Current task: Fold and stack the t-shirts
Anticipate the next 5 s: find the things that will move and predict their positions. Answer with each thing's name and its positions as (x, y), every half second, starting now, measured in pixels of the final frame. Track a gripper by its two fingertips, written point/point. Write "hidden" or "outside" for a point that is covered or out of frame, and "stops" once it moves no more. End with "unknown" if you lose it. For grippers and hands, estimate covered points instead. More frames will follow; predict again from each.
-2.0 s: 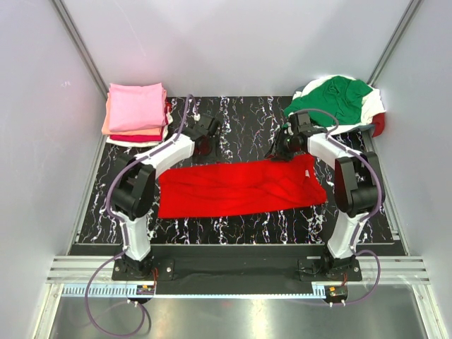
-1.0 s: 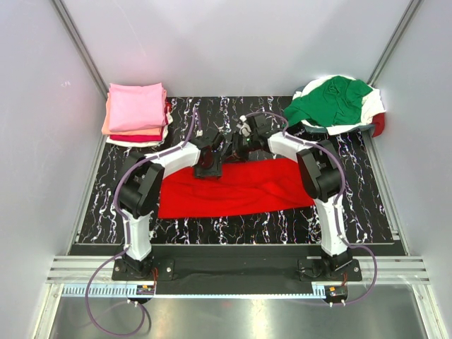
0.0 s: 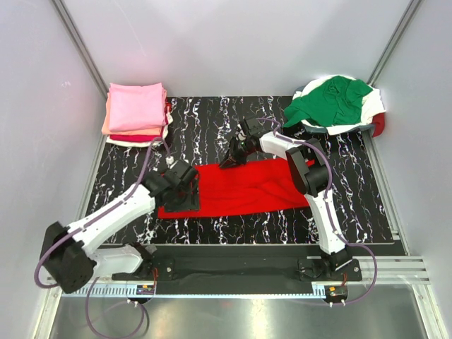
left gripper: (197, 209)/(172, 211) (203, 173)/(180, 173) (186, 179)/(165, 181) (176, 190)/(155, 194) (200, 175)/(178, 177) (237, 160)/(220, 162) (268, 152)/(251, 155) (271, 157)/(254, 160) (267, 158)/(251, 160) (250, 162)/(233, 164) (218, 181)/(199, 181)
right gripper: (220, 167)/(226, 167) (220, 167)/(226, 167) (220, 167)/(226, 167) (224, 166)/(231, 167) (246, 164)/(257, 170) (280, 168)/(291, 175) (284, 177)/(293, 182) (282, 181)/(291, 183) (266, 189)/(283, 189) (270, 188)/(291, 191) (276, 180)/(294, 184)

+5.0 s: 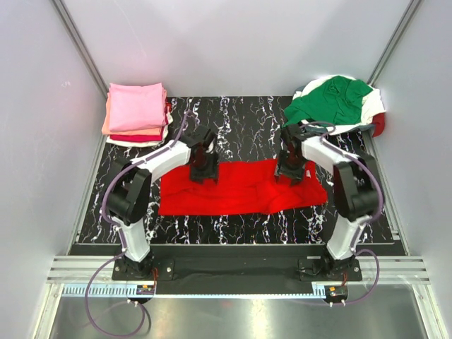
red t-shirt: (240, 187) (220, 180) (215, 178) (215, 177) (215, 177) (215, 177) (215, 177) (215, 177) (217, 176) stops
left gripper: (215, 182)/(196, 182) (211, 203)/(193, 206) (249, 216)/(232, 219) (227, 205)/(210, 208) (199, 210)/(181, 212) (199, 214)/(181, 217) (198, 216)/(181, 219) (198, 217)/(181, 220) (198, 218)/(182, 222) (196, 222)/(180, 226) (191, 229)/(177, 235)
right gripper: (276, 179)/(294, 184) (241, 140)/(252, 147) (213, 118)/(223, 130) (236, 113)/(247, 124) (253, 128)/(266, 136) (246, 145)/(258, 150) (238, 145)/(246, 147) (226, 150)/(235, 151) (224, 152)/(237, 155) (232, 175)/(254, 180) (243, 228)/(261, 234)

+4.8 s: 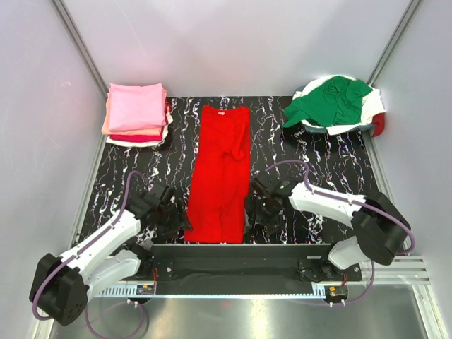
red t-shirt: (220, 176) (220, 176) (220, 176) (225, 167) (227, 161) (228, 156) stops
left gripper: (191, 229)/(176, 234) (189, 229)/(178, 236) (191, 232)/(188, 235) (199, 211)/(195, 213) (204, 187)/(200, 189) (207, 161)/(203, 162) (208, 149)/(193, 156) (218, 156)/(203, 160) (216, 160)/(202, 163) (212, 156)/(197, 159) (207, 161)/(191, 164)
right gripper: (246, 227)/(267, 232) (235, 232)/(247, 237) (236, 237)/(240, 239) (247, 214)/(251, 216) (251, 189)/(255, 191) (250, 162)/(254, 164) (249, 143)/(263, 150) (249, 155)/(259, 159) (242, 149)/(253, 151) (242, 132)/(254, 136) (251, 130)/(264, 136)

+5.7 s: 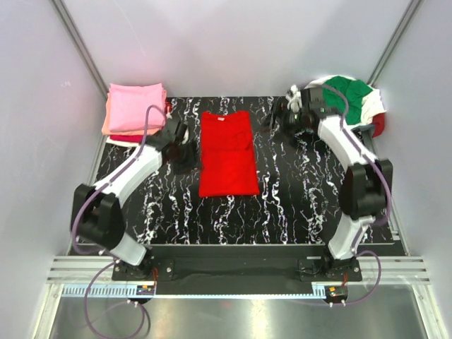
red t-shirt: (228, 155) (228, 155) (228, 155) (228, 156) (229, 164) (230, 169) (231, 174) (233, 179) (232, 172) (233, 167) (234, 161)
left gripper: (200, 168)/(183, 172) (197, 191)/(184, 196) (204, 191)/(193, 197) (203, 193)/(200, 195) (203, 201)/(200, 204) (202, 207)/(198, 210) (202, 209)/(199, 212) (202, 199)/(199, 202) (203, 165)/(199, 167) (208, 143)/(202, 145) (215, 130)/(201, 134)
right gripper: (264, 127)/(280, 137) (262, 189)/(275, 197) (255, 184)/(265, 190) (256, 188)/(259, 190) (257, 197)/(266, 203) (254, 206)/(264, 211) (256, 207)/(261, 209) (259, 194)/(263, 196) (256, 166)/(260, 168) (254, 146)/(261, 150) (250, 125)/(265, 134)

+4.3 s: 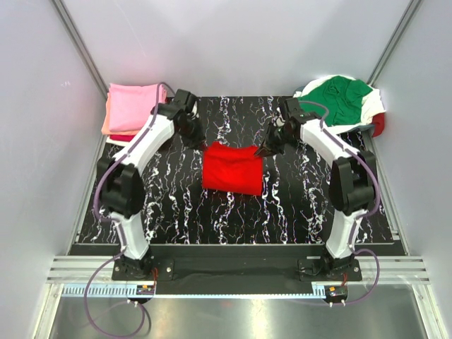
red t-shirt: (232, 169) (234, 163) (234, 160) (235, 161) (238, 162) (240, 162) (243, 168) (249, 174) (249, 175) (234, 165) (216, 153)
left gripper: (206, 147)/(203, 149) (213, 134)/(201, 138) (213, 128)/(196, 135) (232, 162)/(216, 167) (223, 174)/(208, 178) (196, 146)/(180, 152) (200, 155)/(183, 161) (217, 159)/(200, 166) (227, 162)/(213, 168) (214, 150)/(204, 154) (197, 135)/(192, 138)
right gripper: (255, 153)/(259, 155) (252, 132)/(263, 140) (251, 123)/(264, 133) (240, 161)/(253, 166) (242, 171)/(253, 176) (231, 143)/(243, 150) (226, 167)/(238, 174) (228, 168)/(244, 175) (233, 163)/(250, 168) (240, 177)/(257, 183) (246, 196)/(263, 202)

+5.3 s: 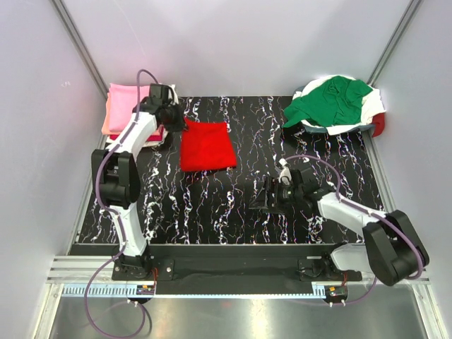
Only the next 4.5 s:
red t-shirt: (206, 146) (185, 126) (167, 106) (158, 96) (154, 98) (147, 100) (142, 95) (141, 97) stops
left gripper: (188, 127)/(185, 129) (172, 105)/(169, 108) (156, 85)/(153, 88) (148, 76)/(145, 80) (141, 78)/(138, 81) (127, 80)/(124, 84) (120, 76)/(116, 81) (116, 85)/(111, 92) (113, 93)/(105, 103) (115, 104)/(105, 117)

